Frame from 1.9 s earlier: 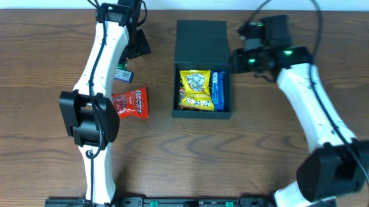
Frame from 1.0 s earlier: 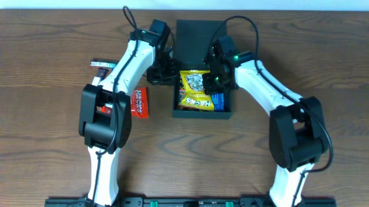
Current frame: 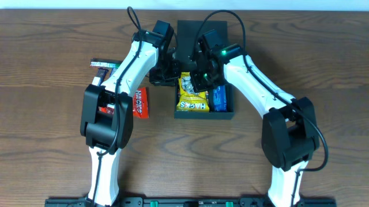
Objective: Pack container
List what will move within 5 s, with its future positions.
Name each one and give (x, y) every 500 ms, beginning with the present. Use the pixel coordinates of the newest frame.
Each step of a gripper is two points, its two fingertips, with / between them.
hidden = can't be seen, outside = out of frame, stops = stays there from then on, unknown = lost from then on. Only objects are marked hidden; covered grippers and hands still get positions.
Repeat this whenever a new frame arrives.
robot's left gripper: (176, 84)/(177, 84) (176, 84)/(177, 84) (175, 83)/(176, 83) (174, 83)/(174, 83) (166, 98)/(167, 98) (176, 104)/(176, 104) (179, 104)/(180, 103) (155, 78)/(156, 78) (102, 59)/(102, 59) (102, 58)/(103, 58) (102, 56)/(102, 55)
robot's right gripper: (196, 89)/(196, 89) (204, 99)/(204, 99) (194, 96)/(194, 96) (193, 99)/(193, 99) (197, 97)/(197, 97) (194, 99)/(194, 99) (193, 99)/(193, 99) (221, 67)/(221, 67) (257, 66)/(257, 66) (241, 85)/(241, 85) (233, 85)/(233, 85)

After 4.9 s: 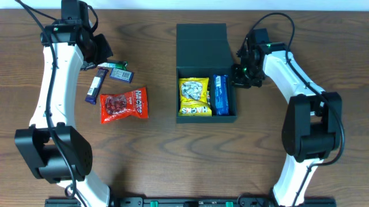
dark box with open lid: (205, 75) (201, 75) (196, 75) stops
yellow Hacks candy bag: (194, 97) (191, 97) (186, 97) stops
bright blue cookie pack: (221, 95) (217, 95) (212, 95) stops
robot's left gripper: (102, 56)/(102, 56) (101, 55)/(101, 55) (100, 47)/(107, 37) (110, 54)/(113, 46) (110, 66)/(113, 58) (109, 68)/(112, 60) (108, 67)/(113, 55) (108, 69)/(114, 54) (106, 78)/(112, 61) (103, 76)/(109, 59) (102, 74)/(108, 57)
robot's right gripper: (234, 85)/(234, 85) (230, 85)/(230, 85) (229, 83)/(250, 89) (231, 83)/(252, 90) (231, 83)/(252, 90) (230, 83)/(252, 90) (230, 83)/(253, 90) (230, 83)/(253, 90) (230, 85)/(253, 92) stops

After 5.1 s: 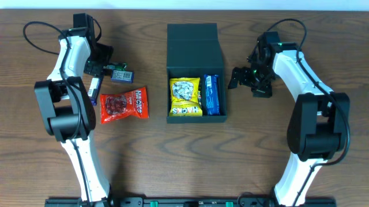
green snack bar: (108, 65) (108, 65) (108, 65) (108, 65) (108, 65) (108, 65) (109, 65) (107, 59) (119, 50) (163, 53) (203, 78)
robot's left gripper: (102, 73)/(109, 57) (106, 72)/(113, 58) (107, 72)/(111, 63) (101, 59)/(106, 51) (100, 65)/(108, 55) (107, 71)/(114, 62) (109, 68)/(113, 63) (109, 66)/(112, 61) (107, 46)/(111, 42) (165, 48)/(171, 46) (205, 76)/(211, 76)
robot's right gripper: (230, 88)/(254, 95) (230, 90)/(254, 98) (230, 90)/(254, 98) (230, 90)/(254, 98) (230, 89)/(254, 97) (230, 90)/(254, 98) (230, 90)/(254, 98) (231, 91)/(254, 99) (251, 78)/(274, 89) (278, 68)/(302, 82) (282, 69)/(306, 82)

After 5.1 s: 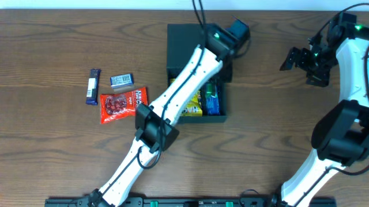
green snack bar: (210, 83) (203, 92) (203, 93) (203, 94) stops
robot's left gripper: (210, 80)/(216, 81) (200, 90)/(206, 91) (201, 93)/(206, 94) (204, 94)/(209, 95) (202, 96)/(215, 98) (208, 76)/(219, 77) (127, 35)/(143, 32) (82, 40)/(98, 36) (72, 49)/(88, 45) (72, 86)/(96, 81) (76, 82)/(104, 84)

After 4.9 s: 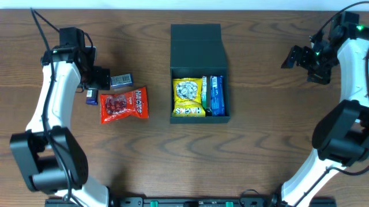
dark blue snack bar: (93, 87) (93, 87) (93, 87) (93, 87) (94, 87) (103, 87) (143, 84) (184, 82) (209, 84) (208, 87) (208, 91)
robot's left gripper: (76, 82)/(105, 83) (75, 77)/(101, 82) (81, 77)/(105, 83) (87, 81)/(103, 86) (92, 85)/(99, 86) (91, 85)/(96, 85) (110, 46)/(114, 45) (196, 63)/(200, 62) (209, 82)/(212, 81) (208, 85)/(211, 85) (209, 90)/(212, 90)

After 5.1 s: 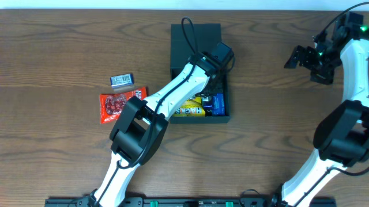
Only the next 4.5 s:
red Hacks candy bag: (124, 105) (124, 105) (124, 105) (124, 105) (124, 105) (123, 104) (122, 104) (143, 99) (165, 93) (187, 88)
robot's left gripper: (209, 90)/(212, 90) (207, 92)/(221, 92) (185, 57)/(203, 58) (110, 70)/(130, 67) (118, 100)/(137, 102) (119, 106)/(141, 106) (130, 107)/(131, 106) (143, 87)/(144, 87) (179, 59)/(180, 59) (197, 80)/(197, 80)

